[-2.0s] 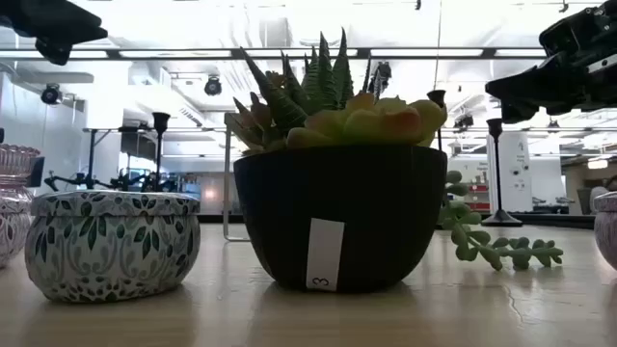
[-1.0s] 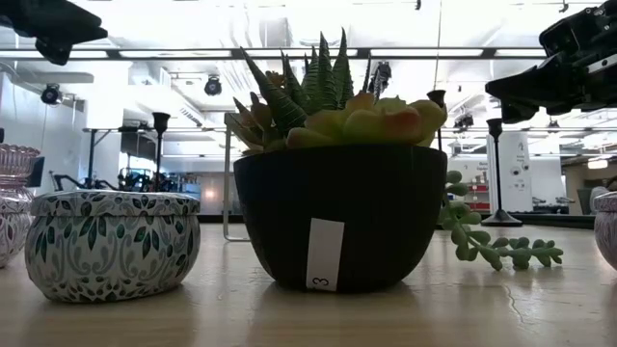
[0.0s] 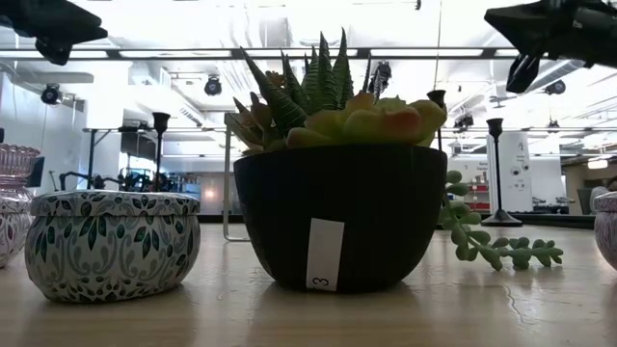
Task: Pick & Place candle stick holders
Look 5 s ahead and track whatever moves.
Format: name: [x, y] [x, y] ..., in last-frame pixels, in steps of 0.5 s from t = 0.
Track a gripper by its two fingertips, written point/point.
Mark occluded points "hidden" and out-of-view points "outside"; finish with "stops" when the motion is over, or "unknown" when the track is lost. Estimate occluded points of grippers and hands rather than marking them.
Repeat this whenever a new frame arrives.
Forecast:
black candlestick holder: [441, 160] [441, 160] [441, 160] [441, 160] [441, 160] [412, 84] [365, 50] [332, 70] [318, 90] [317, 98] [317, 99]
robot's right gripper: [485, 15]/[485, 15] [470, 67]/[470, 68] [449, 106]/[455, 110] [437, 126]/[443, 127] [426, 134]/[433, 135] [410, 66]/[410, 66] [348, 12]/[348, 12] [318, 39]/[318, 39] [308, 59]/[308, 59] [312, 67]/[312, 67] [311, 69]/[312, 69]

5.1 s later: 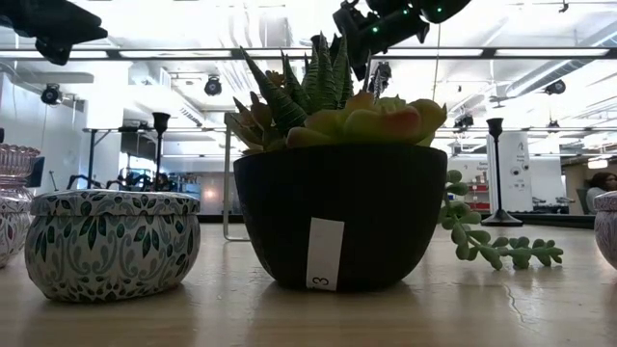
robot's right gripper: [311, 69]/[312, 70] [312, 69]/[317, 75] [363, 54]/[367, 65] [465, 62]/[474, 71] [500, 121]/[516, 127] [488, 152]/[504, 154] [489, 162]/[504, 162] [489, 160]/[489, 160] [491, 149]/[491, 149] [481, 153]/[488, 153] [473, 163]/[494, 160]

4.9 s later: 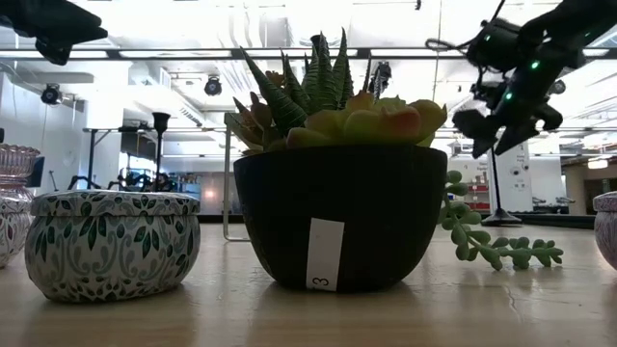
black candlestick holder: [496, 173] [499, 173] [469, 120] [434, 55] [409, 53] [386, 66] [365, 80] [354, 94] [352, 99] stops
robot's right gripper: [472, 158]/[492, 156] [480, 171]/[492, 169] [453, 112]/[453, 112] [422, 34]/[422, 34] [393, 39]/[393, 39] [364, 52]/[364, 53] [350, 66]/[350, 66] [340, 81]/[340, 81] [340, 86]/[340, 86] [336, 89]/[336, 89] [337, 88]/[338, 91]

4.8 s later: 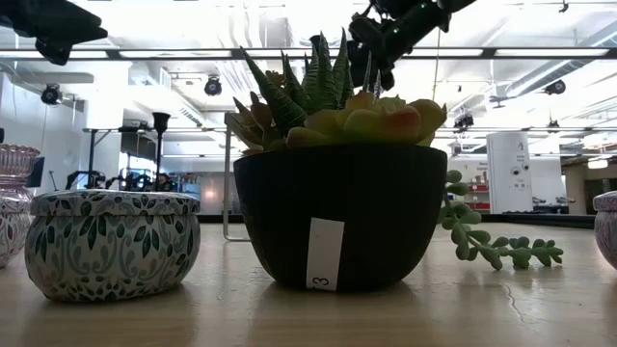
robot's left gripper: [110, 40]/[105, 31] [110, 40]/[105, 31] [110, 40]/[105, 31] [110, 40]/[105, 31] [110, 40]/[105, 31] [110, 40]/[105, 31] [110, 40]/[105, 31] [110, 38]/[104, 28] [110, 39]/[105, 29] [121, 70]/[122, 63] [137, 119]/[146, 119]
robot's right gripper: [337, 90]/[337, 90] [340, 85]/[344, 91] [376, 61]/[381, 73] [434, 36]/[434, 44] [510, 29]/[510, 30] [572, 9]/[572, 9] [572, 35]/[572, 35] stops

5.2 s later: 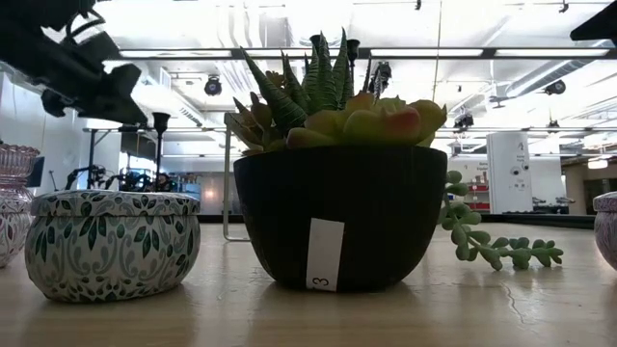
black candlestick holder: [158, 171] [158, 171] [158, 171] [165, 169] [196, 121] [239, 67] [275, 75] [285, 89] [286, 100] stops
robot's left gripper: [136, 125]/[146, 125] [139, 151]/[149, 152] [151, 159]/[160, 159] [164, 161]/[166, 161] [201, 111]/[201, 111] [253, 51]/[253, 50] [283, 62]/[284, 62] [295, 78]/[295, 78] [294, 88]/[294, 88] [294, 89]/[294, 89] [295, 85]/[296, 83]

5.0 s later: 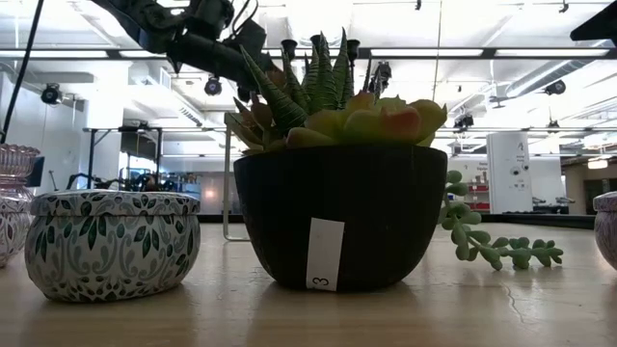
robot's left gripper: [295, 85]/[296, 83] [280, 92]/[284, 85] [205, 60]/[206, 48] [138, 42]/[138, 33] [147, 36]/[147, 27] [145, 53]/[147, 45] [38, 58]/[38, 49] [25, 81]/[27, 77] [10, 105]/[10, 101] [17, 141]/[16, 139] outside

